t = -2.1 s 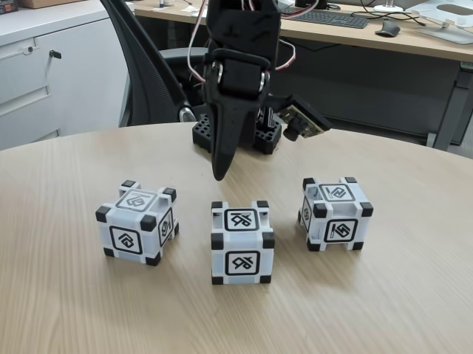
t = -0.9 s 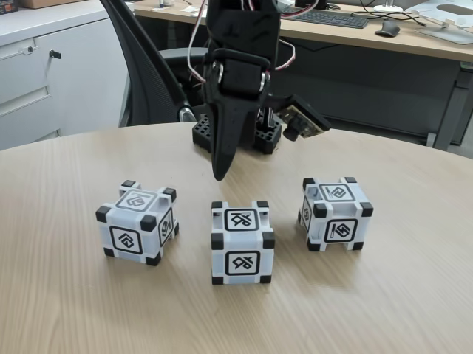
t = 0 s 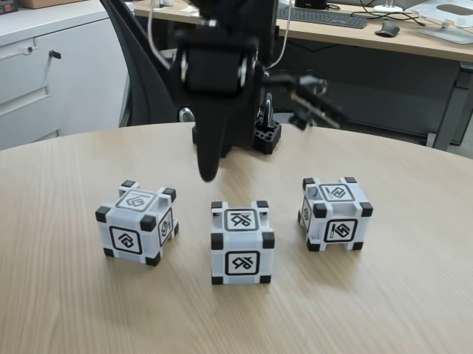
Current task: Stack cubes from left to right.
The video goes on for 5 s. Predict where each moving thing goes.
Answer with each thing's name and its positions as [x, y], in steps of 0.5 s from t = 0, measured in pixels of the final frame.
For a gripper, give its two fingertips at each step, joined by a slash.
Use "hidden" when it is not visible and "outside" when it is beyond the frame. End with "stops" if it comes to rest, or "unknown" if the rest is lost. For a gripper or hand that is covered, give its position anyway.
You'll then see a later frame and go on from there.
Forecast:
white cube with black corners: [336, 214] [336, 214] [336, 214] [336, 214] [334, 213] [329, 209] [330, 201] [364, 167] [306, 171] [251, 173] [209, 166]
gripper: [212, 182]/[212, 182] [222, 199]/[222, 199] [332, 191]/[332, 191] [336, 189]/[381, 233] [311, 162]/[348, 223] [297, 178]/[316, 245] [302, 193]/[313, 230] [325, 175]/[348, 201] [281, 178]/[295, 206] [220, 178]/[219, 205] [146, 162]/[126, 186]

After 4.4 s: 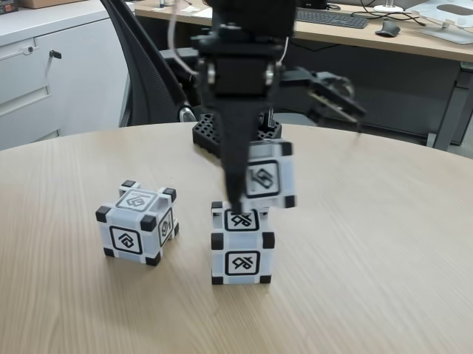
white cube with black corners: [259, 175] [218, 168] [176, 161] [134, 153] [128, 164] [125, 169] stops
white cube with black corners: [242, 242] [242, 242] [242, 242] [242, 242] [242, 242] [242, 242] [242, 242] [242, 242] [237, 215] [245, 158] [209, 95]
gripper: [233, 179]/[235, 207] [159, 166]/[143, 191] [128, 154]/[98, 175] [129, 154]/[96, 174] [129, 150]/[75, 184] [163, 160]/[117, 207] [242, 170]/[230, 225] [251, 185]/[251, 253] [248, 202]/[245, 239] [253, 175]/[253, 199] [226, 115]/[225, 107]

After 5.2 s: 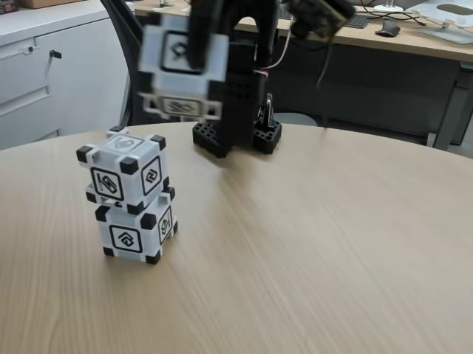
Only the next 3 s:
white cube with black corners: [123, 170] [123, 170] [123, 170] [123, 170] [134, 160] [132, 162] [123, 170]
white cube with black corners: [184, 69] [164, 79] [143, 90] [123, 101] [132, 111] [129, 115] [126, 131]
gripper: [201, 102]/[194, 87] [136, 91]/[112, 76] [148, 120]/[125, 126] [151, 125]/[129, 136] [157, 131]/[130, 154] [157, 129]/[129, 155] [185, 133]/[170, 165]

